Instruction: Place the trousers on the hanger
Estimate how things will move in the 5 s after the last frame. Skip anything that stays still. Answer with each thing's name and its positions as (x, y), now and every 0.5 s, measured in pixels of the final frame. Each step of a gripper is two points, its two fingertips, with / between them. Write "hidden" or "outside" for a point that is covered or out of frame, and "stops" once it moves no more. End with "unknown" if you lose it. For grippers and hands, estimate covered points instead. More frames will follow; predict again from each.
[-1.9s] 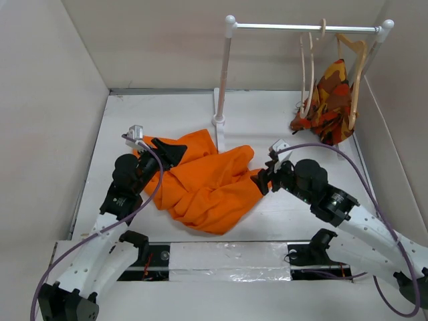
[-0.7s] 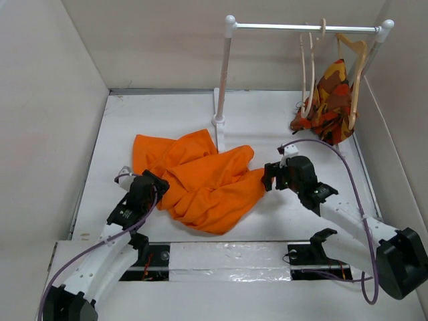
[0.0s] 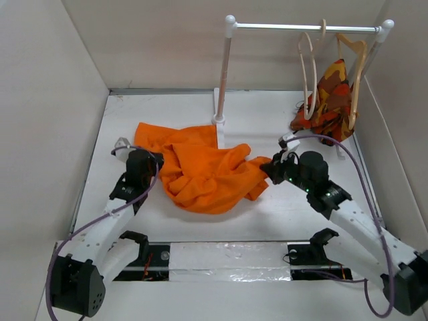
orange trousers: (201, 168) (201, 168) (199, 185) (197, 183) (197, 183) (219, 178) (245, 176) (251, 177) stops
robot's left gripper: (158, 157)/(160, 154) (143, 87)/(148, 83) (154, 133)/(160, 129) (221, 168)/(227, 169) (247, 210)/(258, 219) (244, 209)/(253, 215) (210, 159)/(223, 158) (152, 164)/(160, 154) (150, 169)/(156, 158) (151, 154)/(152, 152) (144, 132)/(145, 130)
robot's right gripper: (260, 166)/(260, 166) (264, 181)/(264, 181) (248, 214)/(252, 207) (262, 176)/(276, 173) (262, 168)/(262, 168) (288, 163)/(288, 163) (341, 162)/(345, 165) (293, 166)/(293, 166) (216, 188)/(223, 179) (181, 183)/(186, 171) (178, 169)/(179, 168)

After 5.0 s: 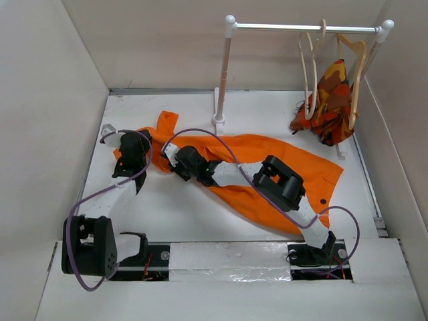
orange trousers: (251, 177) (235, 175) (224, 189) stops
robot's left gripper: (144, 132)/(145, 130) (133, 102)/(135, 100) (129, 103)/(131, 101) (122, 112)/(128, 104) (118, 157)/(121, 149) (124, 153)/(128, 144) (132, 145)/(133, 142) (140, 95)/(141, 93) (135, 112)/(136, 111) (166, 122)/(168, 121) (154, 122)/(164, 117)
robot's right gripper: (178, 169)/(179, 168) (179, 199)/(179, 199) (193, 225)/(197, 206) (244, 175)/(244, 175) (238, 184)/(238, 184) (230, 196)/(231, 194) (227, 197)/(228, 195) (233, 186)/(235, 184) (237, 185)/(239, 183) stops

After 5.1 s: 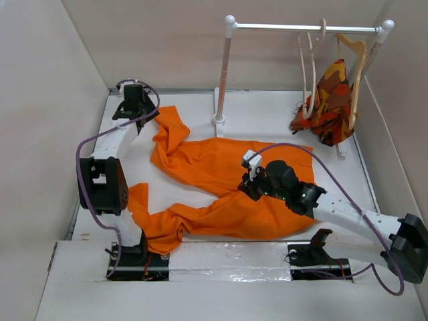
orange trousers: (224, 187) (224, 187) (223, 186) (220, 185) (219, 184) (222, 188) (221, 187) (221, 187) (235, 186) (249, 186) (249, 187)
robot's left gripper: (146, 118)/(155, 112) (152, 127)/(161, 120) (159, 116)/(167, 109) (146, 108)/(148, 107) (101, 86)/(103, 84) (87, 137)/(96, 127) (156, 100)/(161, 97) (188, 139)/(193, 137) (193, 141)/(198, 138) (177, 147)/(187, 141) (137, 160)/(141, 150)
robot's right gripper: (237, 187)/(237, 187) (232, 193)/(237, 186) (230, 196)/(236, 187) (239, 183)/(239, 183) (264, 172)/(270, 170) (305, 164)/(305, 164) (306, 165)/(318, 170) (308, 161)/(309, 162) (332, 154)/(332, 154) (350, 145)/(357, 154) (309, 159)/(309, 159)

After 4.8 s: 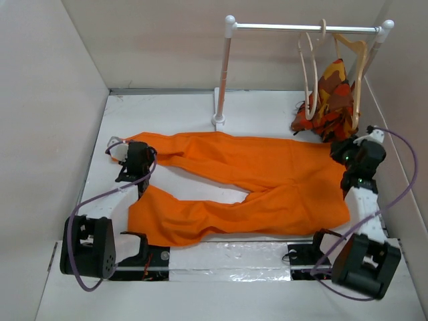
orange trousers: (249, 187) (249, 187) (249, 186) (248, 185) (245, 184) (243, 183) (243, 183) (243, 183) (243, 183) (247, 180) (251, 177)
robot's left gripper: (144, 157)/(150, 148) (127, 165)/(131, 154) (124, 146)/(127, 141) (123, 130)/(125, 128) (115, 118)/(121, 114) (122, 132)/(129, 127) (135, 141)/(139, 138) (119, 111)/(121, 110) (131, 124)/(133, 123) (134, 123)/(136, 122) (173, 141)/(177, 139)
robot's right gripper: (334, 144)/(334, 144) (273, 176)/(273, 176) (251, 185)/(251, 185) (243, 185)/(244, 185) (238, 177)/(238, 177) (235, 181)/(235, 181) (231, 188)/(231, 188) (171, 198)/(175, 186) (143, 195)/(145, 190) (176, 171)/(176, 171) (246, 198)/(246, 198)

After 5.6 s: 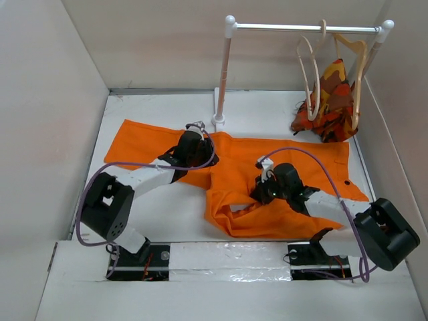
orange trousers: (251, 178) (243, 179) (246, 179) (248, 178) (248, 178) (248, 178) (243, 177) (234, 176) (222, 180) (224, 182) (226, 182)
robot's left gripper: (210, 160)/(217, 159) (144, 135)/(151, 129) (158, 151)/(166, 145) (178, 191)/(185, 187) (176, 203)/(183, 198) (179, 196)/(181, 195) (155, 154)/(157, 152) (88, 159)/(90, 157) (67, 169)/(69, 168) (91, 169)/(94, 168) (97, 168)/(99, 167)
robot's right gripper: (249, 195)/(249, 195) (176, 169)/(176, 169) (231, 175)/(231, 175) (229, 165)/(230, 164) (228, 165)/(234, 159) (237, 152)/(244, 145) (291, 159)/(291, 159) (307, 176)/(311, 177) (327, 180)/(343, 190) (330, 177)/(344, 186) (335, 167)/(335, 167)

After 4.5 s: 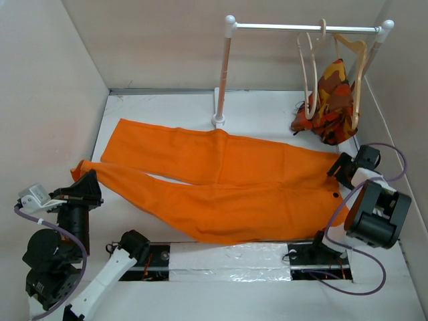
orange trousers: (225, 183) (226, 182) (228, 170) (226, 172) (225, 173) (226, 173) (229, 173) (230, 177) (231, 179) (235, 175) (234, 176)
robot's left gripper: (92, 169)/(94, 168) (97, 168)/(99, 167) (81, 172)/(83, 170) (90, 169)/(92, 168) (86, 170)/(88, 169) (88, 168)/(90, 167) (88, 164)/(90, 163) (93, 163)/(95, 162) (100, 162)/(102, 160) (103, 163)/(105, 162) (114, 164)/(117, 163)
robot's right gripper: (330, 175)/(344, 184) (336, 165)/(336, 165) (340, 141)/(354, 151) (354, 181)/(354, 181) (336, 193)/(350, 209) (340, 199)/(340, 199) (346, 160)/(362, 170) (357, 173)/(357, 173) (336, 189)/(350, 201) (336, 179)/(342, 184) (362, 178)/(372, 188)

